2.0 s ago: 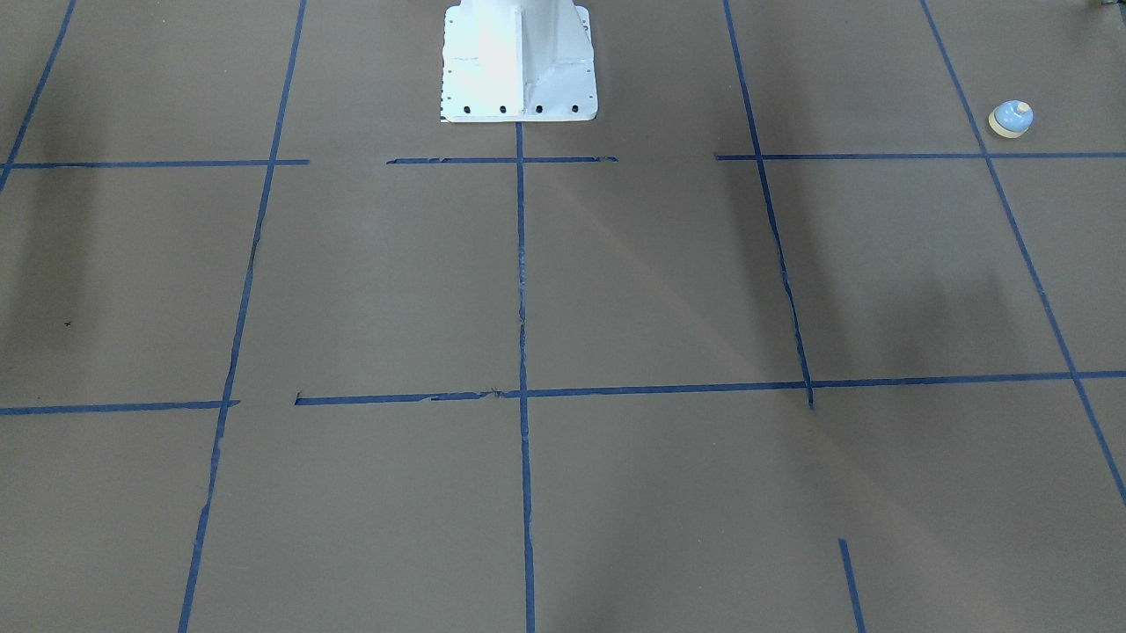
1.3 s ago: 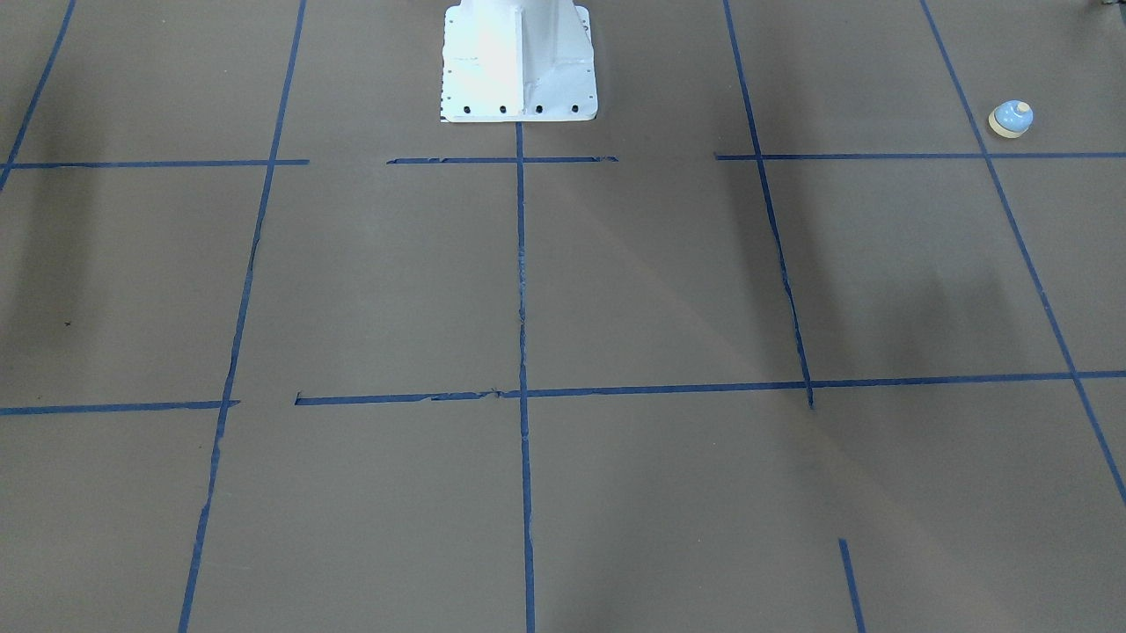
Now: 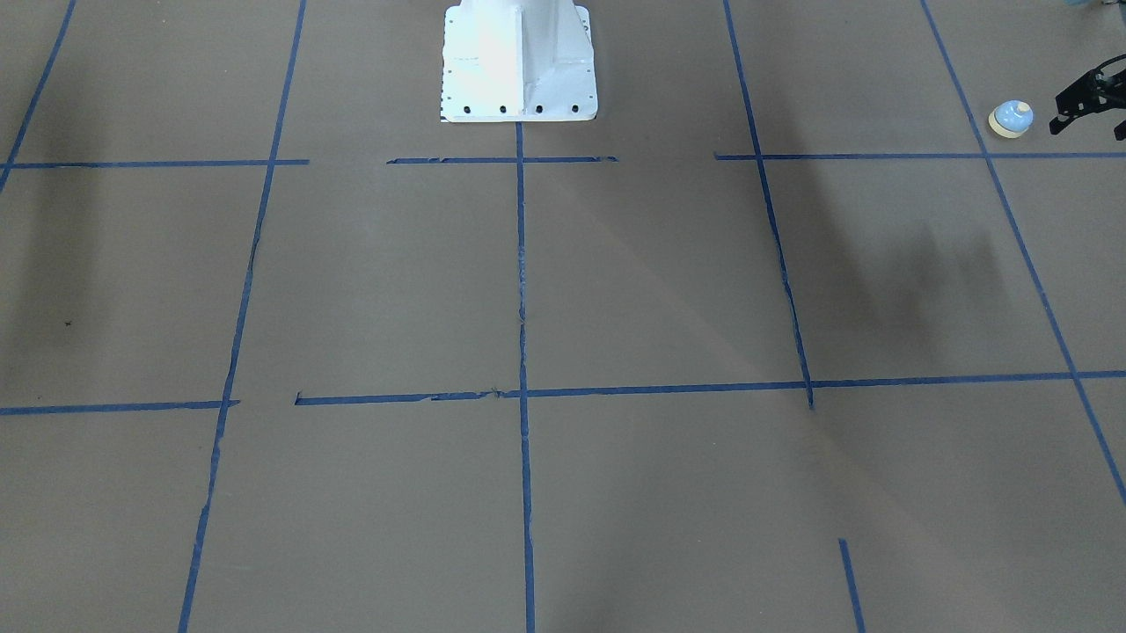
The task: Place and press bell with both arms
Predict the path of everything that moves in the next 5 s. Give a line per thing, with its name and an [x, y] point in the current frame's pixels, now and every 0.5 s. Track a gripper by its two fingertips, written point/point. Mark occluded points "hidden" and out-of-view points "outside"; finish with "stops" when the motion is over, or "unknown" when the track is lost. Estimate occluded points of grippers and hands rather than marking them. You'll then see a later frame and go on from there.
small blue bell: [1010, 120] [1010, 120] [1010, 120] [1010, 120] [1010, 120] [1010, 127] [1010, 137] [979, 194] [948, 251] [741, 301] [596, 328]
robot's left gripper: [1110, 138]/[1051, 132] [1078, 135]/[1026, 127] [1051, 132]/[1002, 120] [1041, 128]/[993, 114] [1034, 125]/[987, 111] [1021, 127]/[990, 118] [1023, 144]/[989, 133] [1018, 186]/[981, 178] [965, 253]/[924, 247] [762, 297]/[720, 296] [587, 326]/[544, 333]

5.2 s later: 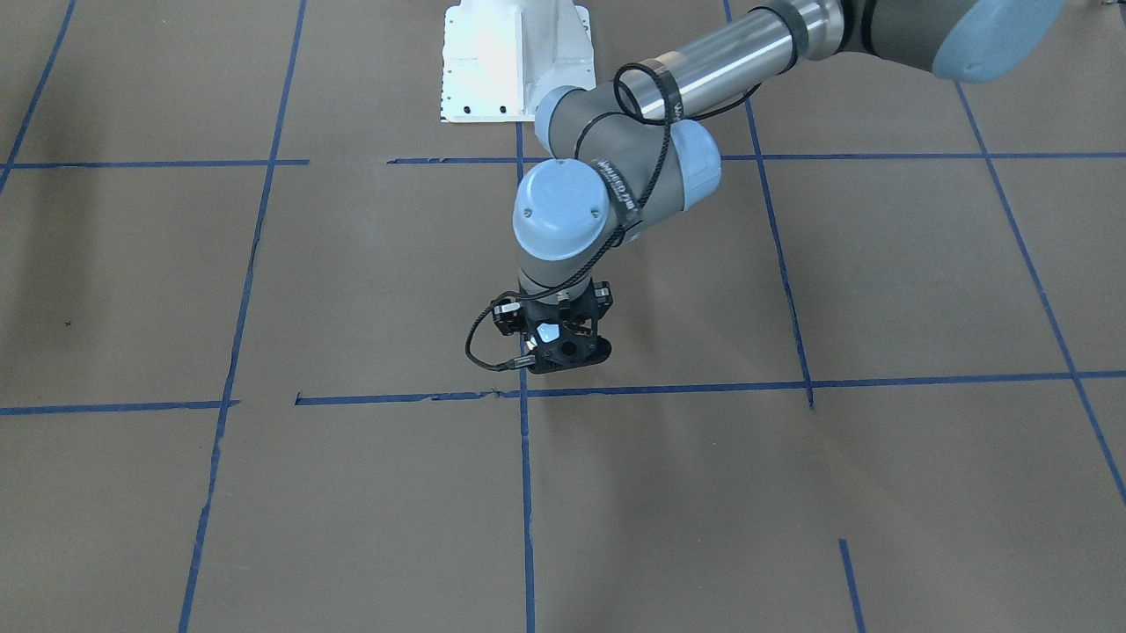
small blue bell: [547, 338] [545, 358] [544, 371] stops
robot's left gripper: [562, 328]/[519, 335] [556, 327]/[503, 335] [567, 328]/[500, 337] [687, 328]/[618, 329] [922, 308]/[848, 296] outside/[1065, 256] outside outside/[1120, 191] stops
robot's right gripper: outside outside outside outside [33, 254]/outside [238, 272]/[161, 288] [451, 293]/[377, 297] [564, 353]/[502, 352] [560, 378]/[532, 376] [545, 374]/[545, 374] [545, 375]/[545, 375]

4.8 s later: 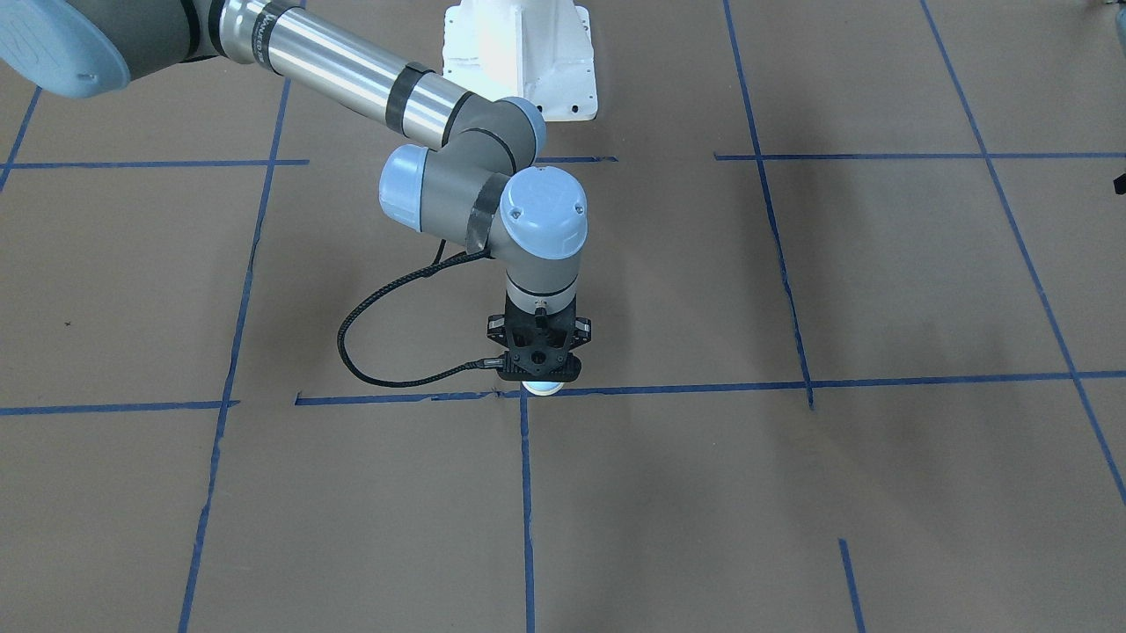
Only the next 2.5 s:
robot's left gripper: outside/[1118, 190] outside/[1118, 190] outside/[1119, 191] outside outside outside
robot's right gripper: [544, 375]/[544, 375] [554, 373]/[554, 373] [543, 393]/[510, 391] [346, 416]/[263, 421] [94, 346]/[4, 369] outside

